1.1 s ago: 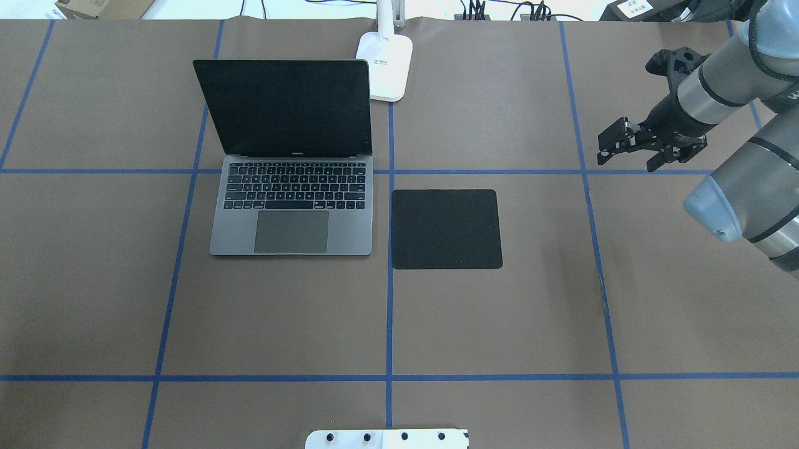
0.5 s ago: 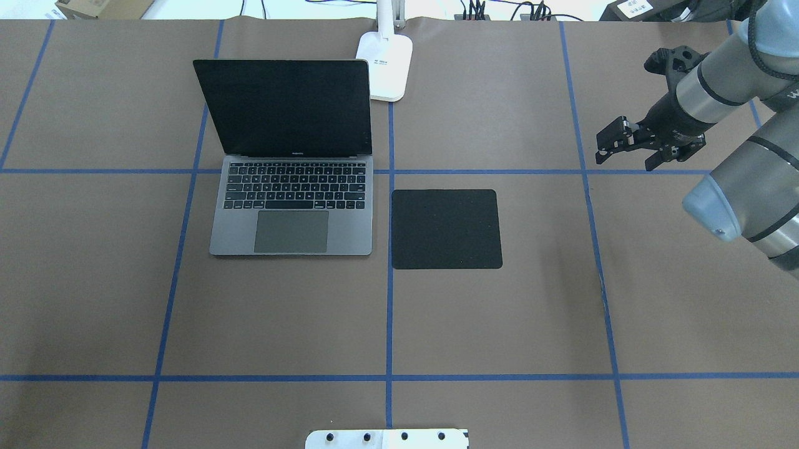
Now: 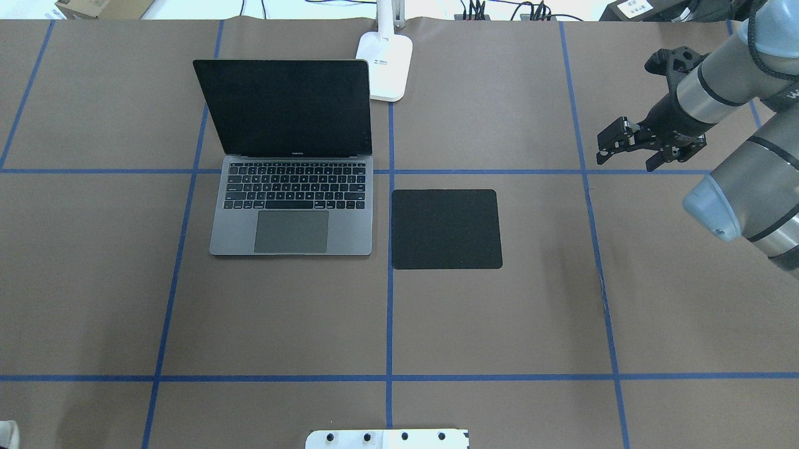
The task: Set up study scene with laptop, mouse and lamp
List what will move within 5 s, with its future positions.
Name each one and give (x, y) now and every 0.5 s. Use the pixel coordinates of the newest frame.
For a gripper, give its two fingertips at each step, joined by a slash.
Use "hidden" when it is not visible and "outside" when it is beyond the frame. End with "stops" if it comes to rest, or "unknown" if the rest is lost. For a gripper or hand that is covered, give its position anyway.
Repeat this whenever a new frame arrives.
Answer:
white computer mouse: (2, 435) (164, 380) (292, 304) (373, 255) (419, 225) (424, 233) (430, 233) stops
robot's left gripper: outside (145, 380)/(179, 371) (284, 299)/(318, 288) (360, 252)/(393, 244) (403, 222)/(435, 218) (408, 233)/(438, 233) (415, 233)/(444, 233) (415, 228)/(452, 228) (410, 215)/(456, 212) (291, 200)/(343, 199) (74, 203)/(129, 214)
robot's right gripper: (600, 160)/(646, 167) (603, 163)/(648, 169) (605, 165)/(651, 171) (608, 166)/(653, 172) (608, 166)/(654, 172) (609, 164)/(655, 171) (610, 163)/(655, 170) (611, 163)/(656, 169) (611, 162)/(656, 169) (614, 163)/(660, 169) (660, 154)/(706, 154)

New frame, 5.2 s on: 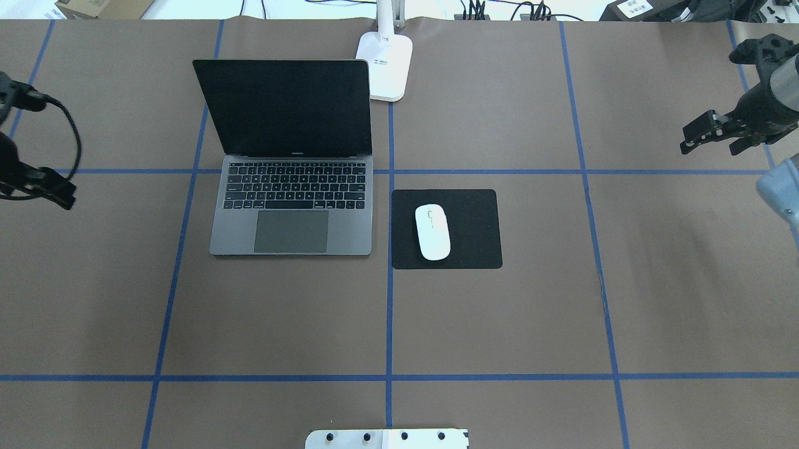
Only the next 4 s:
robot's left gripper: (14, 190)/(69, 203) outside outside outside outside outside outside outside outside
robot's right gripper: (685, 150)/(732, 151) (769, 146)/outside outside outside outside outside outside outside outside

